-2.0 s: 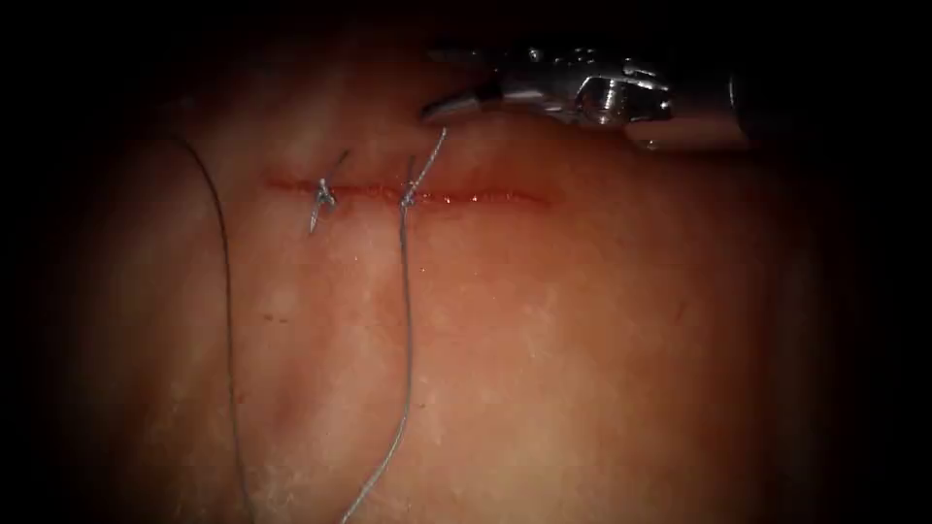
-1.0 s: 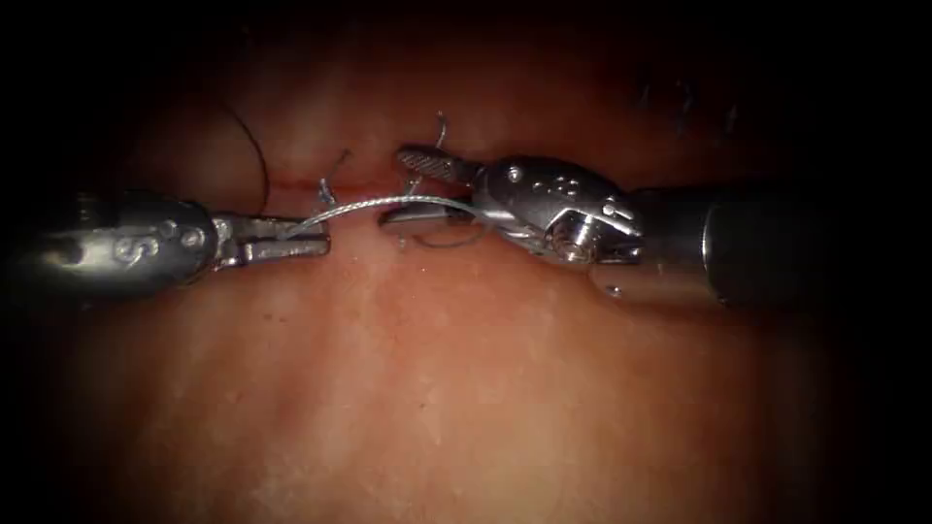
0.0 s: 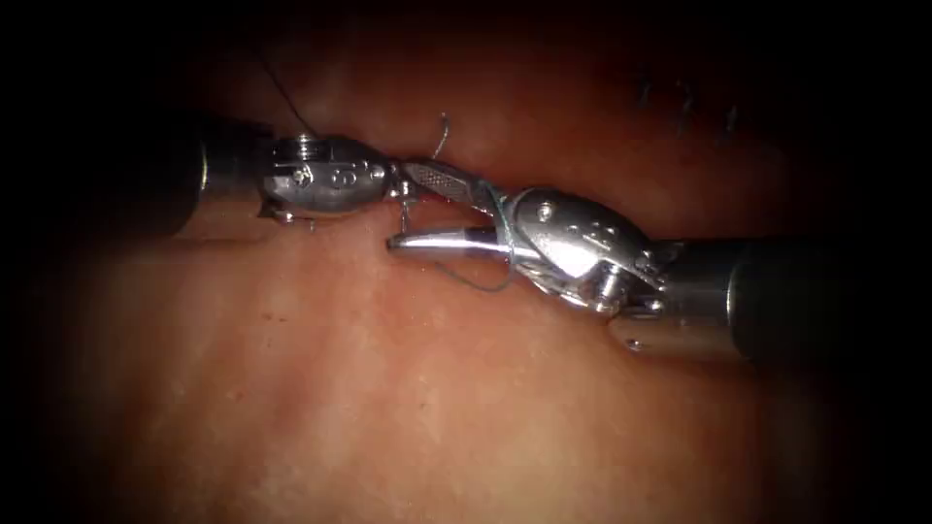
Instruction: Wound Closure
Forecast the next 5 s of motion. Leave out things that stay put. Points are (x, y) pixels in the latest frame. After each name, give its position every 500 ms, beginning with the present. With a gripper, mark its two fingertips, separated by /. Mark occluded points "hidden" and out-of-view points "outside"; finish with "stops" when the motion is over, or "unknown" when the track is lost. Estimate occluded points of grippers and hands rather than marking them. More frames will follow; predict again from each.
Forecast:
grey suture thread: (437, 196) (408, 207) (396, 211) (396, 211) (393, 211) (394, 205) (396, 173) (399, 142) (401, 117) (405, 119) (408, 122)
left gripper: (454, 175)/(451, 188) (447, 228)/(446, 243) (442, 240)/(443, 257) (439, 235)/(440, 254) (433, 240)/(435, 258) (431, 243)/(433, 261) outside outside outside outside outside
right gripper: (400, 166)/(387, 243) (436, 127)/(399, 174) (453, 119)/(409, 147) (431, 121)/(398, 148) (416, 131)/(381, 150) (397, 144)/(379, 156) (393, 173)/(379, 184) (389, 201)/(379, 213) (385, 226)/(378, 237) (380, 232)/(373, 245) (375, 239)/(368, 252)

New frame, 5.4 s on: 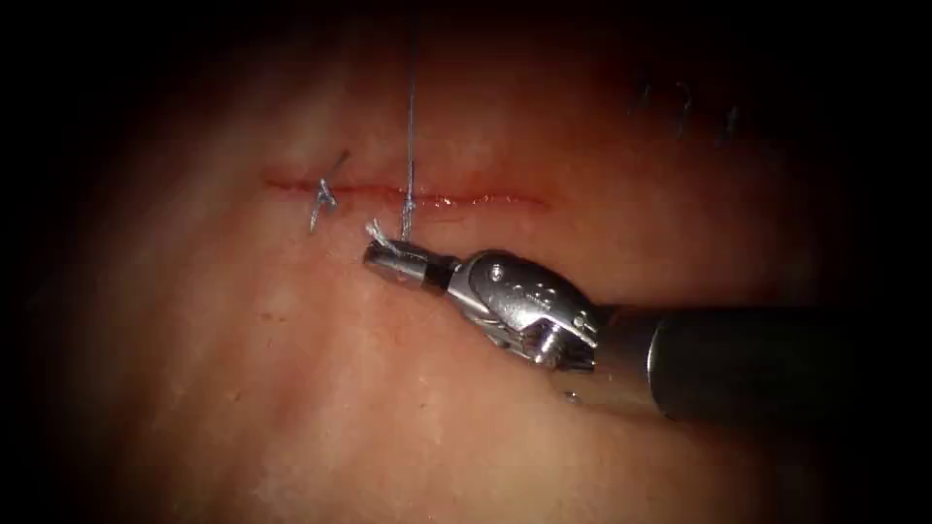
grey suture thread: (411, 124) (408, 128) (406, 137) (405, 152) (403, 167) (396, 168) (391, 170) (386, 172) (382, 172) (385, 163) (386, 163)
right gripper: (371, 245)/(364, 258) (362, 255)/(356, 269) (373, 242)/(363, 266) (413, 193)/(393, 238) (453, 144)/(424, 211) (403, 113)/(371, 176) (369, 110)/(336, 169) (337, 117)/(309, 165) (320, 145)/(310, 172) (342, 109)/(317, 168) (338, 115)/(315, 174)

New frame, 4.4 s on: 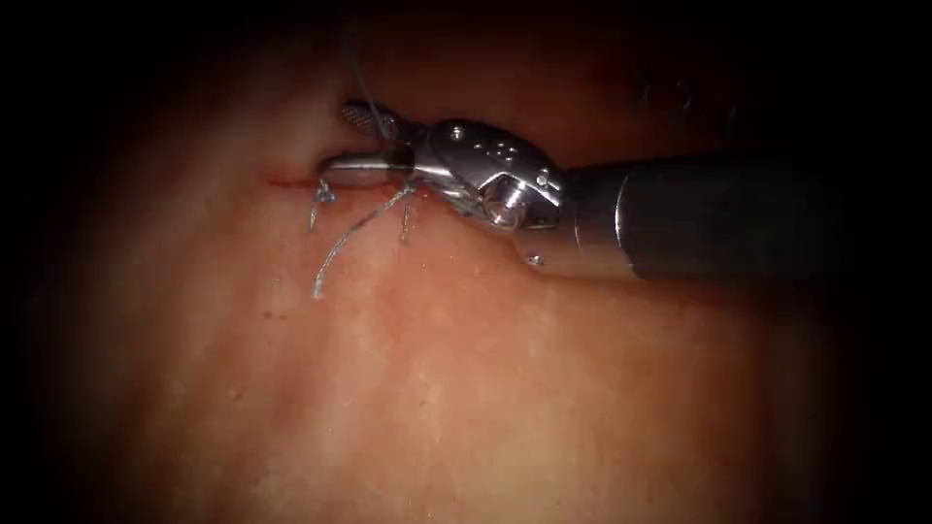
grey suture thread: (384, 163) (385, 163) (387, 163) (387, 163) (384, 166) (386, 163) (385, 163) (384, 163) (383, 163) (382, 163) (444, 122)
right gripper: (342, 108)/(317, 167) (339, 113)/(315, 173) (336, 119)/(313, 178) (329, 125)/(306, 182) (313, 144)/(300, 176) (326, 106)/(303, 169) (348, 109)/(325, 174) (370, 112)/(348, 179) (343, 123)/(327, 169) (315, 134)/(306, 160) (334, 146)/(321, 185)

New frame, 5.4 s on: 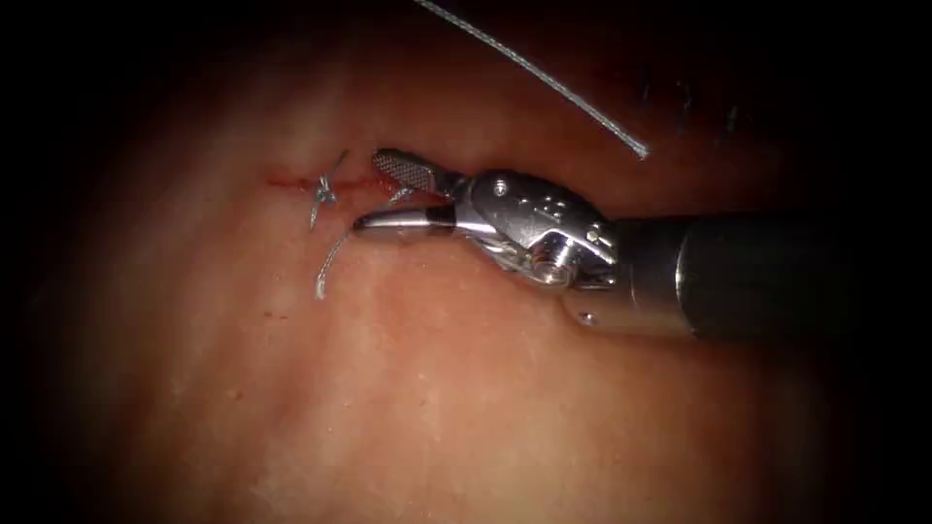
grey suture thread: (527, 67) (590, 72) (641, 85) (621, 124) (564, 151) (473, 181) (463, 194) (469, 199) stops
left gripper: outside outside (553, 26)/(549, 40) (636, 76)/(624, 128) (596, 40)/(570, 166) (411, 59)/(397, 201) (368, 143)/(348, 256) (357, 218)/(332, 291) (343, 230)/(317, 283) (351, 214)/(321, 275) (376, 216)/(345, 283)
right gripper: (374, 156)/(354, 224) (435, 168)/(417, 239) (475, 189)/(459, 263) (444, 230)/(429, 307) (433, 242)/(418, 322) (434, 242)/(419, 323) (452, 221)/(436, 301) (465, 204)/(447, 283) stops

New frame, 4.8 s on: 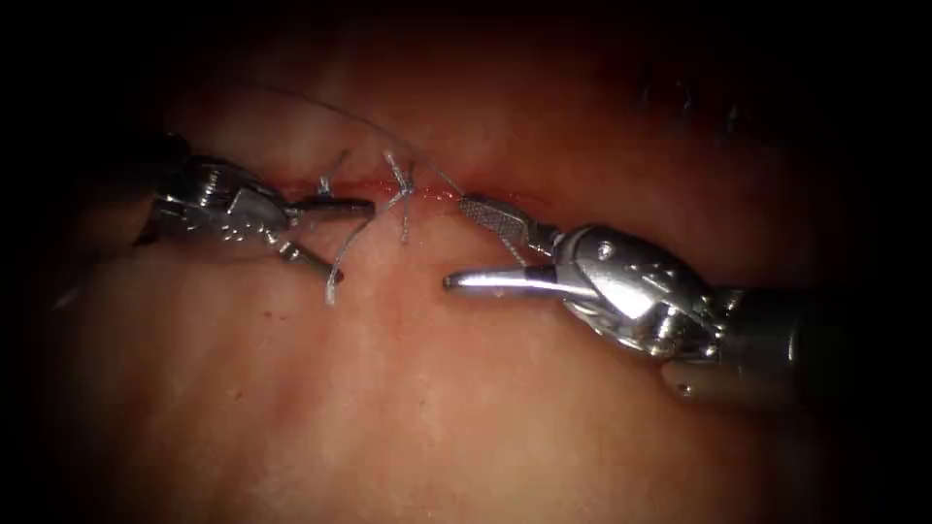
grey suture thread: (469, 199) (469, 199) (469, 199) (469, 199) (474, 205) (484, 215) stops
left gripper: (374, 210)/(342, 278) (379, 226)/(349, 291) (376, 234)/(352, 286) (362, 229)/(350, 257) (371, 208)/(367, 221) (405, 171)/(401, 184) (398, 168)/(393, 182) (392, 165)/(387, 180) (392, 163)/(387, 178) (342, 148)/(338, 164) (292, 134)/(288, 151)
right gripper: (460, 202)/(443, 281) (458, 203)/(442, 282) (455, 203)/(439, 282) (449, 201)/(434, 279) (431, 188)/(415, 267) (394, 161)/(376, 241) (359, 144)/(338, 219) (328, 132)/(306, 203) (307, 137)/(291, 211) (366, 136)/(347, 214) (424, 135)/(402, 218)

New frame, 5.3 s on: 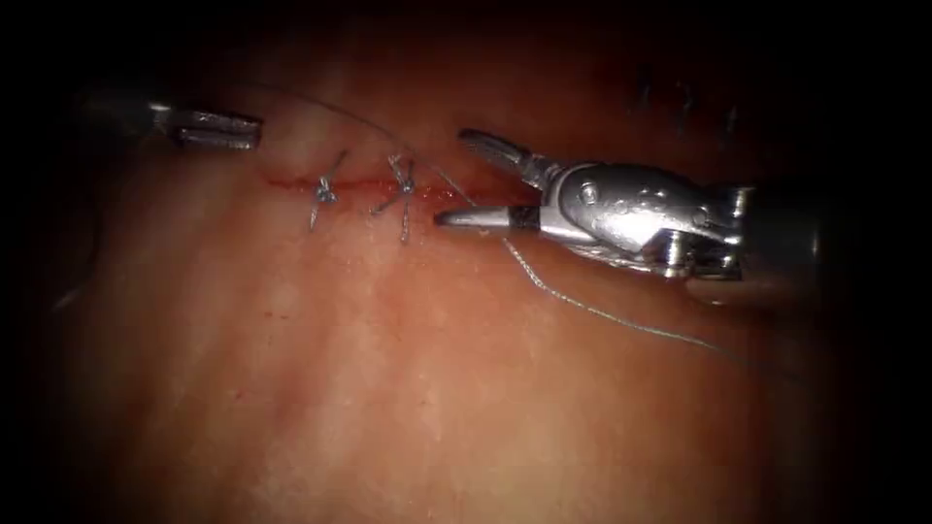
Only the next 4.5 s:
grey suture thread: (484, 215) (484, 215) (484, 215) (484, 215) (484, 215) (487, 214) (509, 209) (537, 199) (554, 139) (572, 79)
curved suture needle: (90, 253) (90, 253) (90, 253) (90, 253) (90, 255) (100, 251) (169, 224) (299, 203) (367, 199) (435, 196)
left gripper: (262, 125)/(258, 143) outside outside (99, 227)/(76, 266) (83, 267)/(82, 311) (80, 293)/(95, 336) (149, 270)/(152, 292) (270, 253)/(274, 275) (337, 245)/(342, 269) (404, 236)/(410, 262)
right gripper: (459, 134)/(435, 220) (483, 143)/(460, 227) (494, 151)/(471, 234) (497, 157)/(473, 240) (488, 162)/(464, 245) (479, 166)/(456, 249) (475, 165)/(453, 248) (494, 152)/(468, 239) (491, 140)/(457, 220) (488, 128)/(446, 200)

